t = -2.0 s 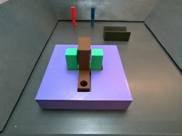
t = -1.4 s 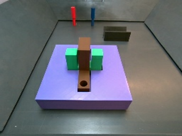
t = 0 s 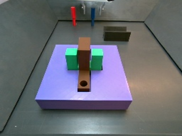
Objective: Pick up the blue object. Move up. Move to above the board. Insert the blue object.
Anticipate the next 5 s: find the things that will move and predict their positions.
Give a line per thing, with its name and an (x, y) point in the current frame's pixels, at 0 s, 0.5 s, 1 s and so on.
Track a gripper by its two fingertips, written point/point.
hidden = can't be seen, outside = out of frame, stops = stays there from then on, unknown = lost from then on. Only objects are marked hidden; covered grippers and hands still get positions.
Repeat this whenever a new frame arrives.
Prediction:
blue peg: (93, 16) (92, 16) (91, 16) (92, 16) (92, 11) (92, 4) hidden hidden hidden hidden hidden
gripper: (99, 14)/(85, 13) (95, 14)/(89, 14) (95, 14)/(88, 13) (95, 14)/(89, 13) (96, 11)/(89, 11) outside outside outside outside outside outside

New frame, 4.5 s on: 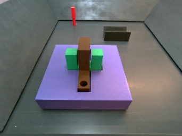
blue peg: hidden hidden (92, 1) (92, 8) (93, 35) (92, 56) (88, 64) (86, 70) (85, 76) stops
gripper: outside outside outside outside (104, 31)/(84, 30) (101, 57)/(83, 55) (97, 61)/(79, 59) (94, 69)/(77, 66) (93, 75)/(78, 73) (93, 74)/(78, 71) (93, 74)/(78, 71)

